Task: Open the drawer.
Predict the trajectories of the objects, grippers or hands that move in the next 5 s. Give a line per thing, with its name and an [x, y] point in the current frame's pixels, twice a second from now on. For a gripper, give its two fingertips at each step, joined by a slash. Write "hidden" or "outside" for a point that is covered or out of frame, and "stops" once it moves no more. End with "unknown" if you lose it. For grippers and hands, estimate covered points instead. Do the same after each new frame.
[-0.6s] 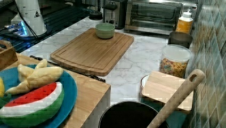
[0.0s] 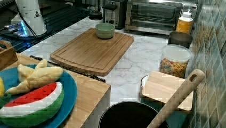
wooden drawer with black handle: [41, 96] [41, 96] [41, 96] [41, 96] [41, 96] [41, 96] [41, 96] [41, 96] [41, 96] [43, 94] [52, 86]
black robot gripper: outside outside outside [65, 46]/[84, 39] [62, 53]/[82, 46] [60, 61]/[79, 55] [58, 67]/[77, 62] [58, 71]/[77, 66] [58, 74]/[76, 70] [60, 74]/[79, 70] [68, 66]/[85, 64]

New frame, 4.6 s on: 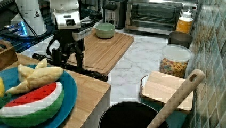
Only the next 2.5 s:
wooden drawer with black handle: [44, 93] [54, 85] [63, 76] [72, 68] [75, 65] [77, 64]
black robot gripper: [61, 73]/[80, 70] [70, 65]/[87, 62] [78, 57]/[94, 55] [86, 49]/[101, 48] [89, 47]/[104, 45] [91, 46]/[106, 45]

